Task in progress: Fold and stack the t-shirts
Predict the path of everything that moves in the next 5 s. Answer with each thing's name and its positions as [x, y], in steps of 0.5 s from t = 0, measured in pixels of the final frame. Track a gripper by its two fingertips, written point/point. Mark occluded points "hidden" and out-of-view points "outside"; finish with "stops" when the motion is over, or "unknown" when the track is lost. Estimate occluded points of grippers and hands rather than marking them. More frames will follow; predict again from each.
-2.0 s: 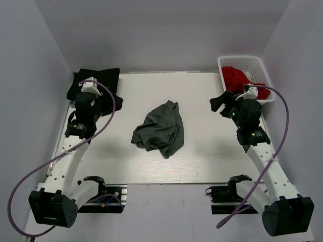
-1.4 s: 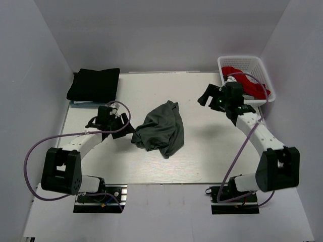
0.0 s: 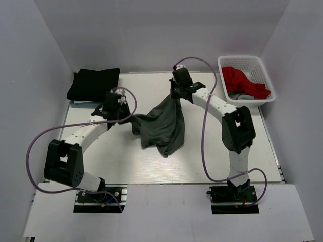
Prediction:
dark grey-green t-shirt: [161, 127] [156, 87] [158, 107] [153, 132] [153, 132] [155, 131] [162, 129] stops
robot's left gripper: [133, 119]/[133, 119] [107, 51]/[107, 51] [117, 132]/[129, 126] [115, 131]/[130, 123] [120, 110]/[134, 103] [130, 103]/[143, 99] [177, 96]/[187, 96] [157, 93]/[170, 93] [132, 150]/[147, 148] [132, 174]/[147, 174] [131, 175]/[146, 175]
robot's right gripper: [173, 94]/[173, 94] [199, 41]/[199, 41] [196, 125]/[208, 127] [194, 122]/[209, 124] [181, 104]/[195, 104] [182, 117]/[196, 118] [167, 159]/[179, 154] [170, 144]/[184, 141] [188, 150]/[203, 147] [179, 169]/[190, 161] [175, 178]/[185, 166]

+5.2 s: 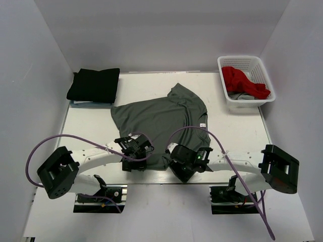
dark grey-green t-shirt: [164, 131] [164, 126] [165, 124] [169, 122] [170, 122] [170, 122] [169, 122] [169, 122] [169, 114] [171, 102] [177, 115]
robot's left gripper: [131, 170]/[143, 169] [136, 149]/[136, 149] [142, 133]/[142, 133] [163, 119]/[175, 128] [155, 121]/[170, 127] [162, 137]/[166, 138] [155, 132]/[157, 132] [138, 136]/[138, 136] [129, 112]/[129, 112] [113, 69]/[113, 69] [93, 71]/[93, 71]
robot's right gripper: [179, 178]/[185, 170] [186, 159]/[186, 159] [185, 162]/[185, 162] [185, 160]/[185, 160] [185, 160]/[185, 160] [185, 159]/[185, 159] [185, 159]/[185, 159] [189, 160]/[189, 160] [201, 127]/[201, 127] [226, 80]/[226, 80] [266, 67]/[266, 67]

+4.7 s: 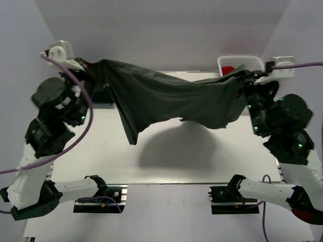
dark grey-green t-shirt: [173, 98] [180, 125] [175, 144] [166, 144] [171, 113] stops
robot's left gripper: [104, 60]/[104, 60] [88, 82]/[88, 82] [108, 83]/[108, 83] [125, 99]/[125, 99] [118, 91]/[132, 86] [129, 113]/[144, 108] [128, 137]/[143, 132] [109, 142]/[123, 134] [109, 149]/[123, 140] [116, 147]/[121, 144] [121, 142]/[121, 142]
robot's right gripper: [242, 69]/[242, 69] [279, 81]/[279, 81] [236, 77]/[236, 77] [197, 83]/[197, 83] [196, 84]/[209, 80] [195, 103]/[211, 105] [191, 132]/[205, 134] [195, 141]/[210, 145] [198, 136]/[213, 139] [200, 144]/[215, 147] [199, 152]/[211, 155]

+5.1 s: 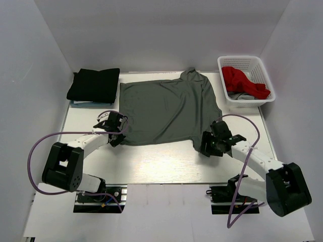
dark grey-green t-shirt: [172, 111] [172, 118] [171, 120] [171, 116] [172, 111] [173, 109] stops
robot's left gripper: [121, 142]/[121, 142] [117, 150]/[117, 150] [118, 151]/[118, 151] [119, 132]/[119, 132] [119, 122]/[119, 122] [112, 116]/[123, 107] [115, 120]/[128, 111] [119, 124]/[132, 115] [119, 125]/[131, 117] [117, 125]/[130, 117] [125, 122]/[138, 115]
robot's right gripper: [200, 151]/[210, 154] [213, 157]/[213, 157] [214, 155]/[214, 155] [213, 132]/[213, 132] [214, 111]/[214, 111] [201, 97]/[213, 99] [196, 108]/[208, 111] [193, 110]/[204, 114] [186, 94]/[196, 99] [196, 102]/[208, 107] [204, 118]/[217, 124]

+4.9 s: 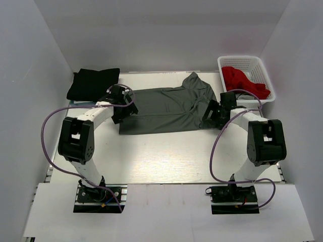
dark grey-green t-shirt: [173, 108] [172, 113] [170, 128] [170, 133] [170, 133] [170, 133] [170, 133] [169, 135] [169, 140] stops
robot's left gripper: [123, 121]/[136, 113] [125, 126]/[138, 119] [117, 147]/[131, 139] [109, 119]/[122, 109] [116, 116]/[116, 116] [117, 115]/[117, 115] [117, 115]/[117, 115] [116, 113]/[116, 113] [115, 119]/[115, 119] [107, 139]/[119, 130] [110, 126]/[122, 116]
robot's right gripper: [204, 118]/[217, 124] [208, 122]/[220, 129] [209, 144]/[222, 151] [205, 112]/[218, 118] [195, 92]/[208, 95] [185, 94]/[196, 95] [193, 96]/[193, 96] [200, 101]/[200, 101] [208, 118]/[208, 118] [202, 143]/[212, 145] [194, 130]/[208, 131]

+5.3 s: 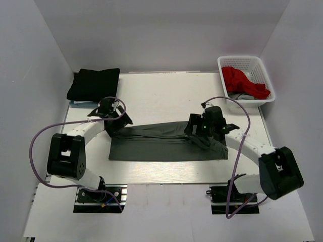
dark grey-green t-shirt: [169, 142] [165, 145] [164, 146] [164, 146] [164, 146] [164, 146] [164, 146] [164, 146] [163, 143] [161, 137] [159, 134]
robot's left gripper: [120, 132]/[132, 123] [112, 144]/[125, 135] [108, 144]/[122, 135] [108, 141]/[122, 131] [109, 141]/[122, 131] [108, 140]/[122, 130] [109, 140]/[122, 130] [112, 137]/[125, 128] [118, 142]/[130, 133] [124, 149]/[136, 139] [147, 164]/[159, 156]
robot's right gripper: [184, 131]/[198, 132] [182, 145]/[194, 145] [177, 138]/[189, 136] [167, 142]/[178, 139] [168, 138]/[180, 134] [167, 144]/[180, 141] [168, 146]/[181, 144] [177, 130]/[191, 130] [183, 143]/[197, 146] [180, 120]/[193, 124] [169, 104]/[181, 105]

